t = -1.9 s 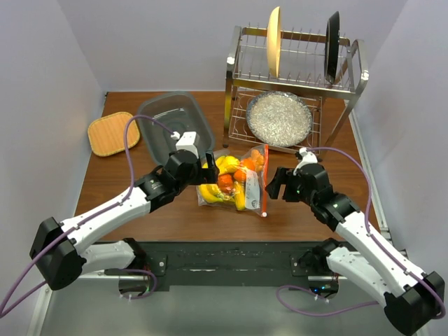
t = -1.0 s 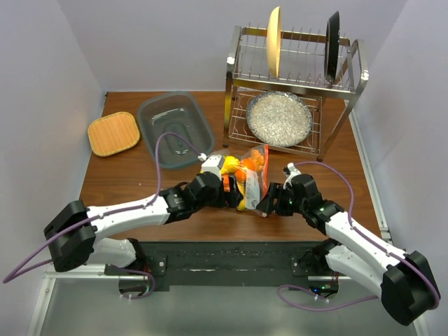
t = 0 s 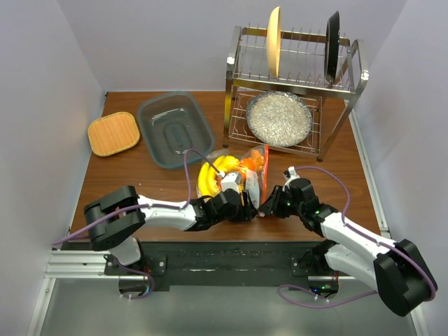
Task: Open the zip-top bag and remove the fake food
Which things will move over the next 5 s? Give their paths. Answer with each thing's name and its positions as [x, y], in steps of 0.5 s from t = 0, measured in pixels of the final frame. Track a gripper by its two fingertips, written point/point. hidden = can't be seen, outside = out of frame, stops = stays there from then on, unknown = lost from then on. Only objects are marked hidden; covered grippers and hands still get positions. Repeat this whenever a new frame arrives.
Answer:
clear zip-top bag of fake food: [234, 181] [234, 181] [234, 181] [234, 181] [235, 181] [237, 182] [239, 183] [240, 184] [244, 185] stops
knobbly orange fake ginger: [257, 160] [257, 160] [257, 160] [257, 160] [258, 161] [262, 164] [264, 166] [266, 167] [269, 169] stops
oblong yellow fake fruit: [239, 196] [239, 196] [239, 196] [239, 196] [239, 196] [241, 197] [243, 197] [243, 198] [247, 199] stops
round fake orange: [247, 166] [247, 166] [247, 166] [247, 166] [248, 166] [251, 168] [254, 170] [255, 171] [258, 173] stops
robot's left gripper: [244, 212]/[257, 212] [243, 212]/[250, 211] [247, 213]/[250, 212] [248, 214]/[255, 213] [249, 211]/[258, 211] [253, 213]/[260, 211] [254, 221]/[261, 217] [258, 218]/[264, 214] [263, 217]/[268, 213] [266, 215]/[266, 215] [266, 217]/[266, 217]
robot's right gripper: [259, 208]/[262, 209] [258, 210]/[263, 211] [260, 214]/[266, 216] [261, 213]/[262, 213] [263, 213]/[263, 213] [263, 214]/[263, 215] [265, 218]/[265, 218] [266, 219]/[266, 219] [268, 222]/[268, 222] stops

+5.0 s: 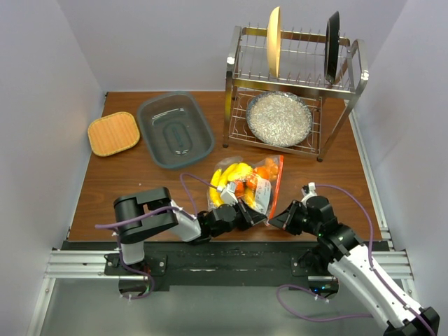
clear zip-top bag of fake food: [246, 186] [250, 190] [253, 192] [257, 188] [257, 183] [260, 180] [261, 180] [257, 178] stops
knobbly orange fake ginger: [271, 170] [273, 173] [275, 176] [273, 175] [269, 172] [270, 169] [264, 160] [267, 165] [264, 165] [262, 165] [261, 163]
oblong yellow fake fruit: [249, 200] [252, 203] [253, 206] hidden hidden hidden hidden hidden hidden [263, 186] [263, 188]
dark round fake fruit: hidden hidden hidden [266, 188] [265, 184] [270, 182] [273, 183] [267, 178] hidden hidden [253, 183]
round fake orange: [261, 174] [262, 177] [262, 179] [258, 176] [255, 171] [254, 168] [257, 167] hidden hidden hidden [249, 165]
robot's left gripper: [266, 217]/[266, 217] [264, 221]/[264, 221] [259, 224]/[259, 224] [262, 220]/[262, 220] [266, 210]/[266, 210] [257, 213]/[262, 213] [255, 175]/[265, 177] [255, 165]/[268, 167] [249, 165]/[259, 167] [248, 166]/[258, 168] [246, 167]/[246, 167]
robot's right gripper: [270, 222]/[270, 222] [275, 212]/[275, 212] [283, 179]/[283, 179] [283, 149]/[283, 149] [275, 133]/[276, 133] [271, 133]/[271, 133] [265, 134]/[265, 134] [260, 128]/[260, 128] [258, 127]/[258, 127] [254, 130]/[254, 130] [253, 130]/[262, 131]

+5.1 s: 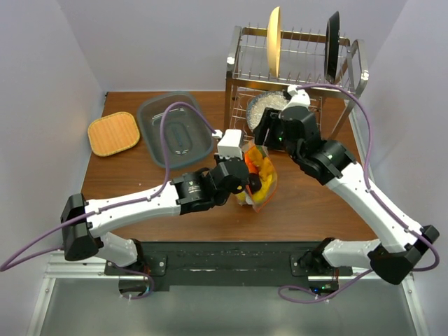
clear zip-top bag of fake food: [255, 177] [256, 178] [257, 179] [261, 179] [267, 178] [250, 183] [245, 188] stops
knobbly orange fake ginger: [261, 162] [266, 169] [267, 169] [267, 167] [264, 159] [240, 167] [228, 179] [225, 178] [228, 179] stops
oblong yellow fake fruit: [263, 188] [262, 194] [262, 196] [266, 196] [276, 192] [256, 191] [243, 193] stops
dark round fake fruit: [253, 183] [251, 184] [253, 184] [256, 186] [259, 187] [240, 193] [230, 197] stops
round fake orange: [249, 165] [249, 164] [250, 165] [254, 166] [257, 171] [238, 175] hidden hidden hidden hidden hidden
robot's left gripper: [244, 163]/[244, 163] [242, 158]/[242, 158] [243, 159]/[243, 159] [246, 161]/[246, 161] [250, 161]/[250, 161] [222, 180]/[223, 180] [215, 185]/[220, 184] [221, 190]/[233, 185] [222, 183]/[234, 177] stops
robot's right gripper: [255, 130]/[271, 132] [254, 160]/[264, 157] [266, 172]/[279, 169] [279, 184]/[281, 184] [275, 156]/[275, 156] [250, 170]/[250, 170] [232, 166]/[232, 166] [227, 169]/[227, 169] [231, 171]/[231, 171] [231, 172]/[231, 172] [232, 175]/[232, 175]

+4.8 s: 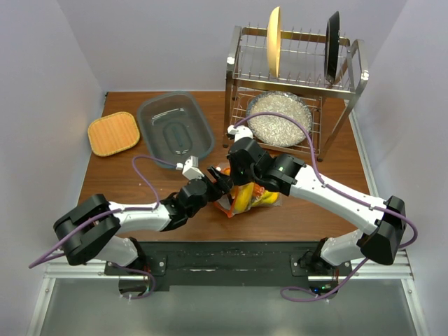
knobbly orange fake ginger: [230, 180] [232, 180] [232, 181] [229, 181] [223, 181] [214, 173] [189, 149] [178, 146] [174, 149] stops
oblong yellow fake fruit: [244, 197] [241, 197] [238, 196] [236, 191] [235, 188] [233, 184] [233, 186] [234, 188] [235, 191] [239, 194] [241, 193]
dark round fake fruit: [230, 197] hidden hidden hidden [239, 197] [238, 195] [240, 196] [241, 197] [243, 199] stops
robot's left gripper: [223, 184]/[235, 178] [229, 181]/[235, 178] [231, 181]/[233, 180] [226, 181]/[228, 181] [218, 182]/[221, 182] [208, 171]/[211, 171] [180, 135]/[183, 134] [167, 136]/[183, 130] [214, 176]/[224, 179] [230, 187]/[239, 193] [235, 190]/[245, 199]
robot's right gripper: [232, 174]/[232, 174] [233, 175]/[233, 175] [237, 170]/[237, 170] [242, 161]/[242, 161] [238, 159]/[238, 159] [240, 159]/[240, 159] [245, 160]/[245, 160] [245, 162]/[245, 162] [247, 165]/[247, 165] [250, 171]/[250, 171] [250, 171]/[250, 171]

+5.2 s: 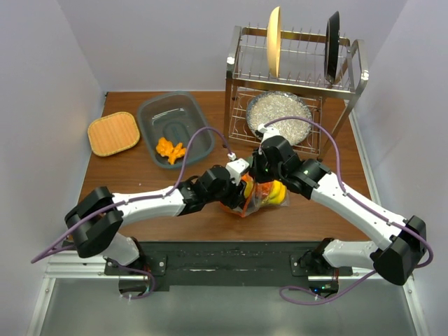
oblong yellow fake fruit: [242, 192] [231, 190] [206, 169] [189, 137] [194, 141] stops
dark round fake fruit: [244, 201] [243, 199] [242, 197] [241, 196] [242, 197] [242, 200] [241, 200] [238, 199] [234, 196] [223, 191] [208, 178]
round fake orange: [242, 180] [241, 179] [241, 179] [242, 179] [242, 180] [241, 182] [240, 182] [241, 182] [239, 184] [236, 189] [234, 192]
robot's left gripper: [235, 191]/[243, 198] [225, 191]/[235, 197] [193, 170]/[204, 171] [183, 131]/[193, 128] [177, 136]/[195, 131] [223, 186]/[230, 187] [235, 197]/[247, 198] [235, 200]/[251, 201] [232, 196]/[246, 197] [214, 194]/[230, 196] [201, 181]/[217, 182]
robot's right gripper: [251, 172]/[251, 172] [249, 171]/[249, 171] [251, 169]/[251, 169] [252, 168]/[252, 168] [254, 168]/[254, 168] [250, 172]/[250, 172] [245, 179]/[253, 177] [269, 179]/[275, 179] [268, 183]/[273, 183] stops

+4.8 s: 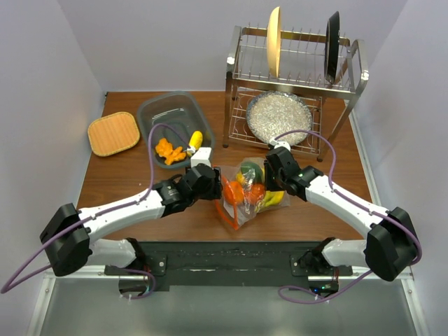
dark round fake fruit: [214, 187] [196, 160] [185, 120] [187, 122] stops
round fake orange: [234, 192] [234, 192] [234, 192] [234, 192] [234, 192] [234, 190] [233, 183] [233, 176] [226, 180] [216, 185] hidden
robot's left gripper: [205, 186]/[220, 187] [188, 160]/[203, 158] [177, 121]/[191, 116] [172, 126]/[190, 120] [202, 182]/[211, 181] [222, 194]/[236, 195] [222, 189]/[240, 189] [228, 181]/[241, 181] [220, 185]/[233, 186] [200, 188]/[214, 188] [171, 145]/[184, 141]
robot's right gripper: [265, 184]/[270, 183] [265, 184]/[270, 184] [262, 183]/[270, 182] [258, 182]/[273, 181] [258, 180]/[265, 179] [255, 183]/[262, 182] [255, 186]/[261, 185] stops

